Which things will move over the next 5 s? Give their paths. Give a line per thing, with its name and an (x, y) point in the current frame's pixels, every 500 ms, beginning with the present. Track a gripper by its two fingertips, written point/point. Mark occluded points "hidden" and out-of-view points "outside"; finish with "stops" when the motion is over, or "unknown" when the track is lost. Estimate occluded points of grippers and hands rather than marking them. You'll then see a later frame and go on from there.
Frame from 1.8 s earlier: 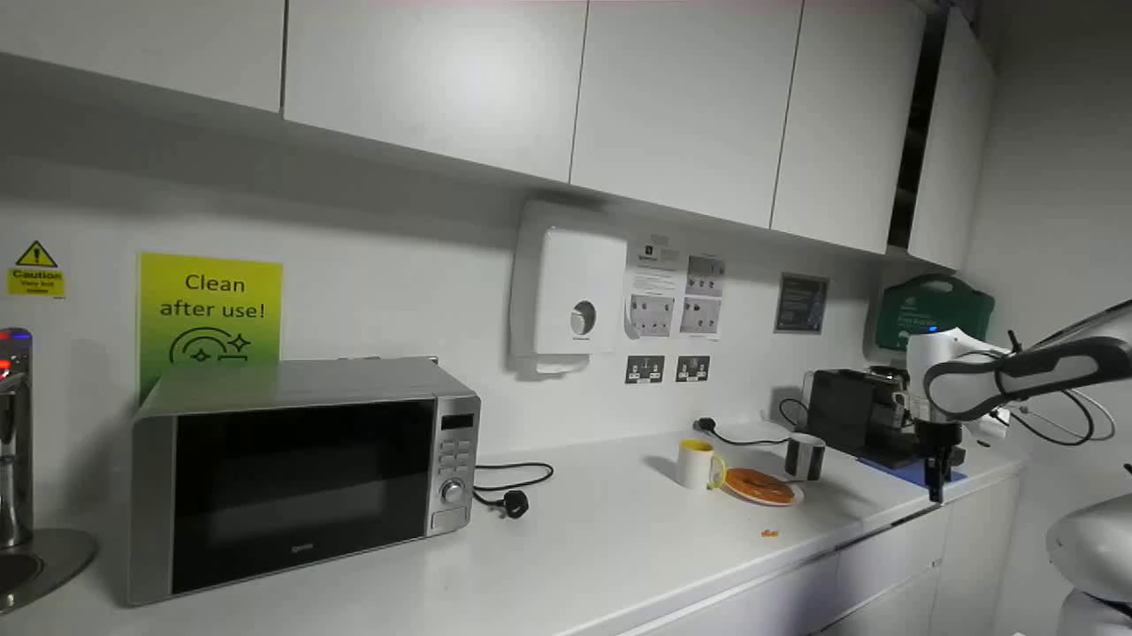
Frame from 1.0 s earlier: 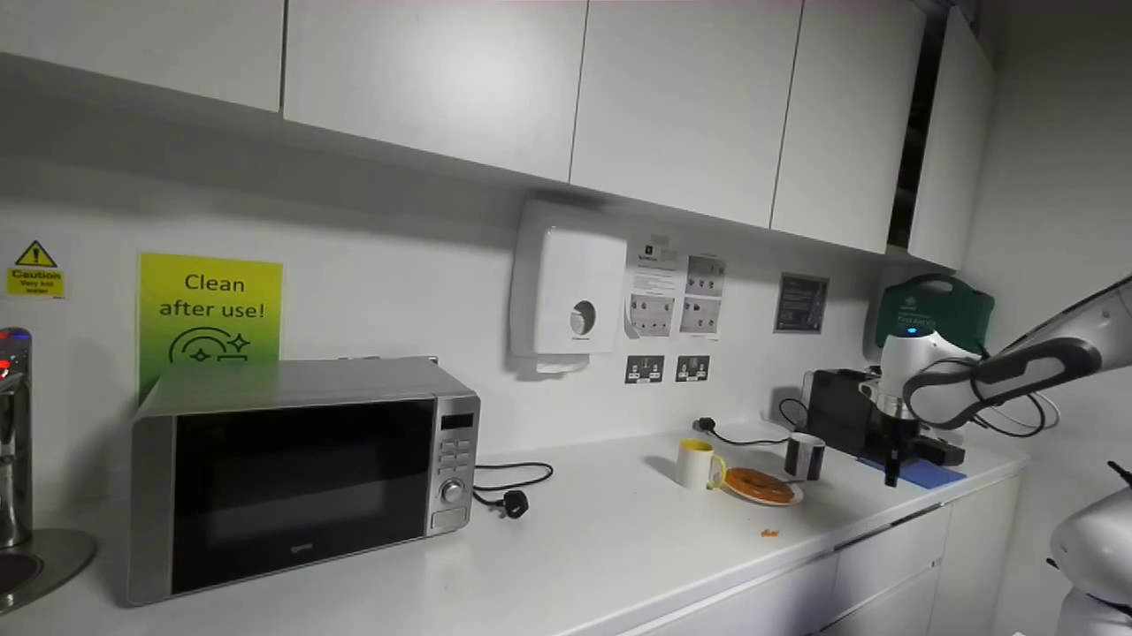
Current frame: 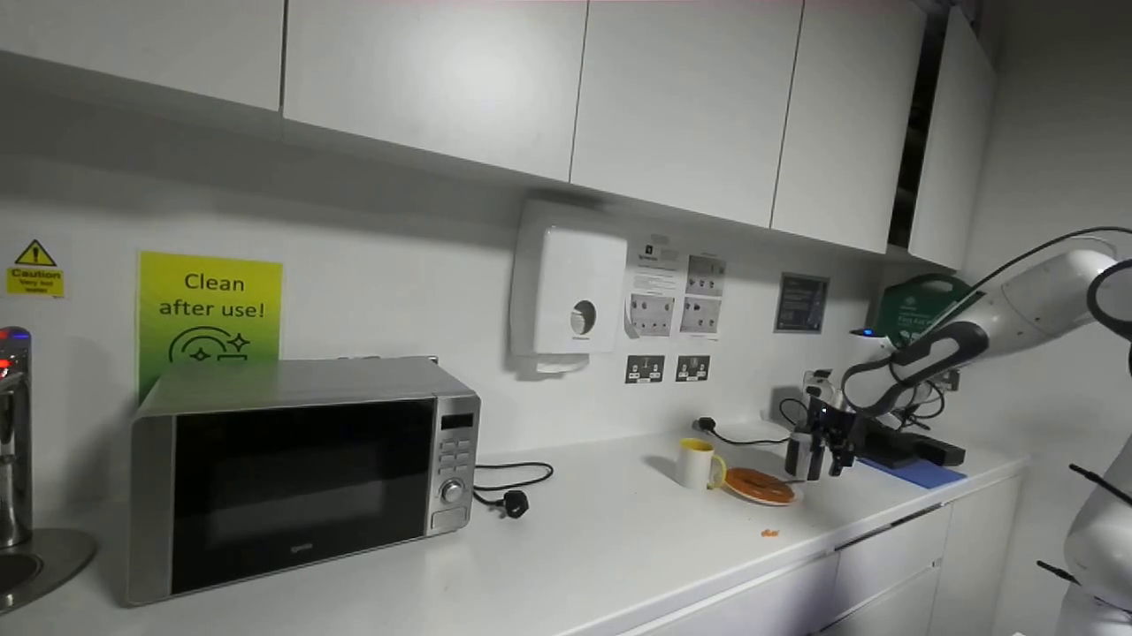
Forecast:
gripper: (813, 451)/(832, 474) (798, 458)/(817, 480) (793, 466)/(811, 487) (787, 467)/(806, 488) (791, 468)/(815, 489) (791, 466)/(816, 487) (785, 468)/(810, 488) (785, 476)/(809, 494) (791, 484)/(801, 492) (797, 483)/(801, 486) (801, 473)/(805, 476)

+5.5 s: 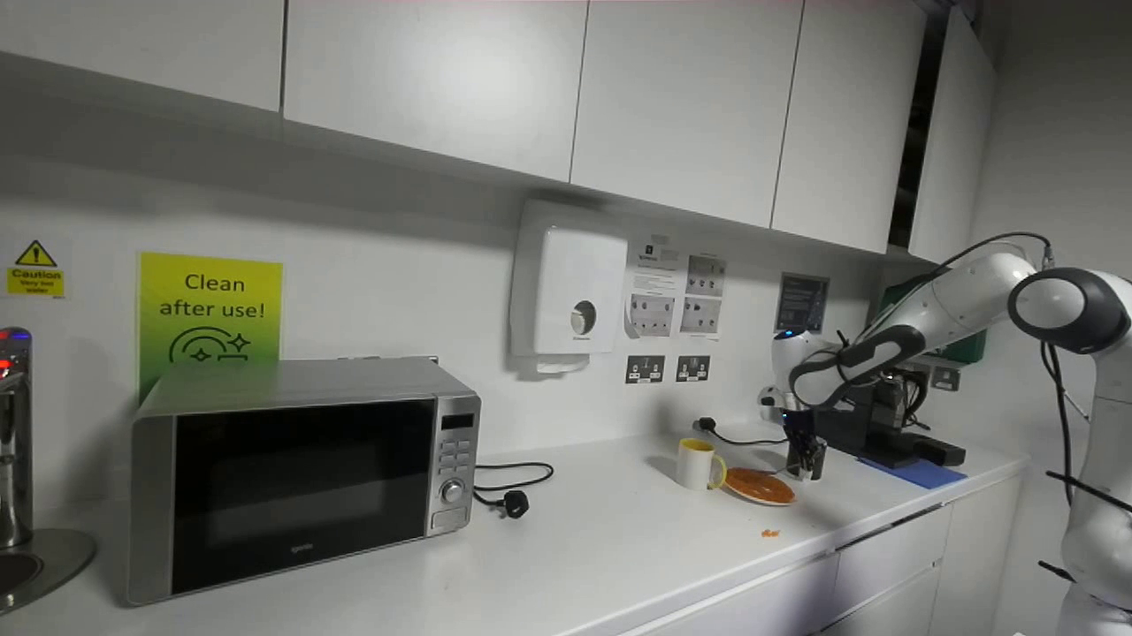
gripper: (805, 467)/(808, 470) (818, 472)/(821, 473) (813, 474)/(815, 475) (813, 483)/(815, 483) (809, 482)/(811, 482) (807, 483)/(808, 483) (811, 489)/(812, 489) (817, 495)/(818, 494) (817, 503)/(818, 502) stops

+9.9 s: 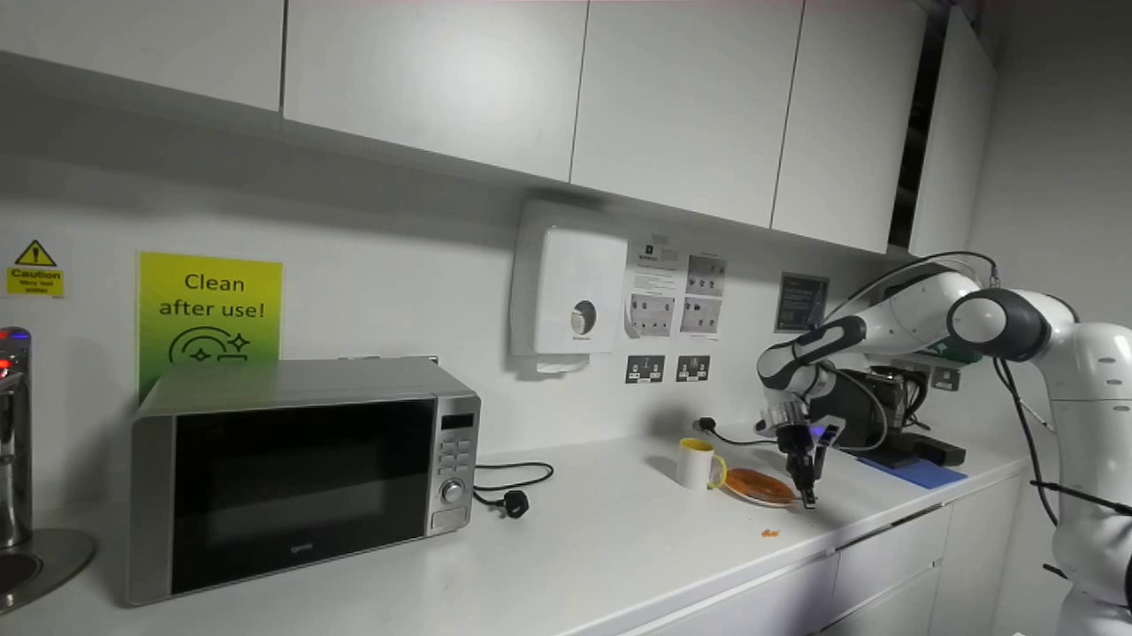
metal spoon: (773, 493) (775, 493) (779, 493) (785, 493) (790, 493) (795, 491) (796, 489) (795, 485) (792, 483) (788, 481) (787, 474)
gripper: (811, 510)/(812, 508) (813, 510)/(814, 509) (819, 513)/(820, 512) (825, 509)/(825, 508) (828, 501)/(828, 501) (833, 496)/(833, 497) (836, 491)/(835, 492) (835, 486)/(835, 487) (826, 483)/(826, 485) stops

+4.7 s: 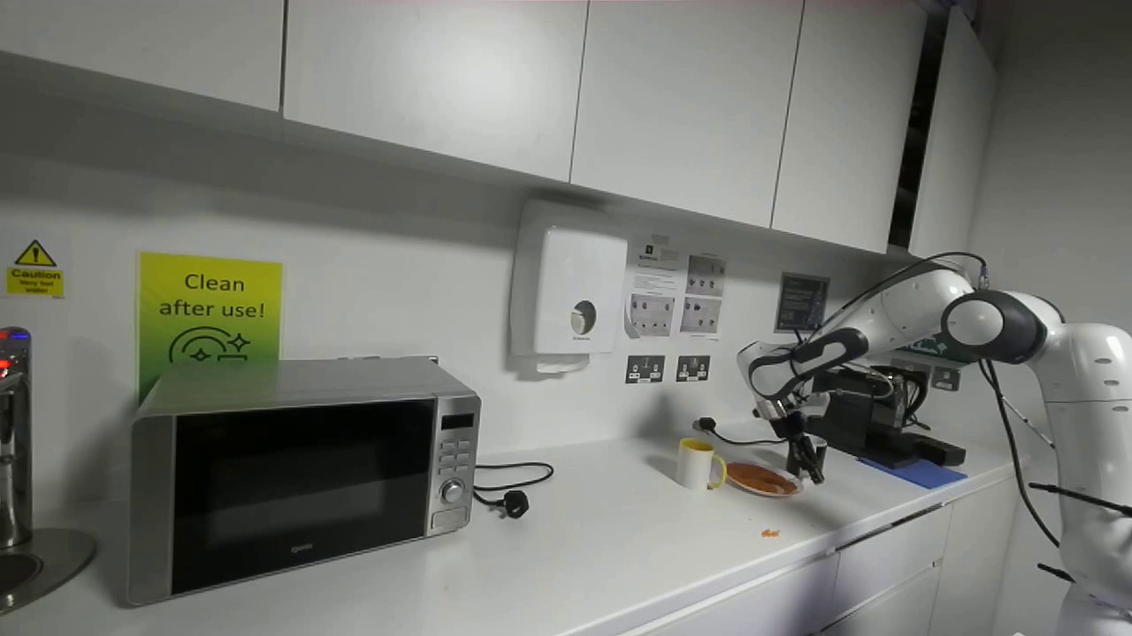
metal spoon: (787, 481) (787, 470) (787, 445) (790, 438) (800, 436) (801, 434) (795, 431) (789, 428) (781, 425) (770, 423) (757, 422)
gripper: (820, 481)/(819, 483) (819, 472)/(819, 474) (818, 450)/(818, 452) (822, 440)/(822, 442) (835, 438)/(835, 441) (836, 436)/(836, 439) (831, 435)/(831, 438) (822, 434)/(822, 437) (815, 428)/(815, 431) (804, 425)/(804, 429) (789, 426)/(790, 429)

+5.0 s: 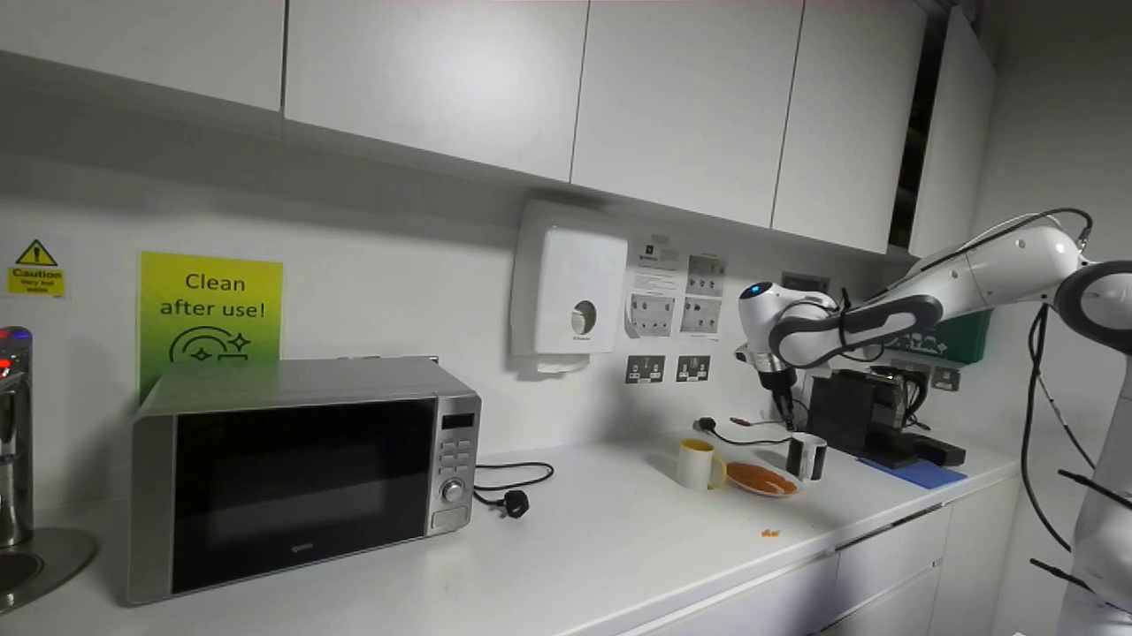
metal spoon: (757, 422) (746, 423) (734, 428) (728, 433) (722, 439) stops
gripper: (789, 426)/(790, 429) (777, 425)/(778, 428) (766, 428)/(767, 431) (759, 436)/(760, 439) (754, 441)/(755, 444) (751, 446)/(752, 449) stops

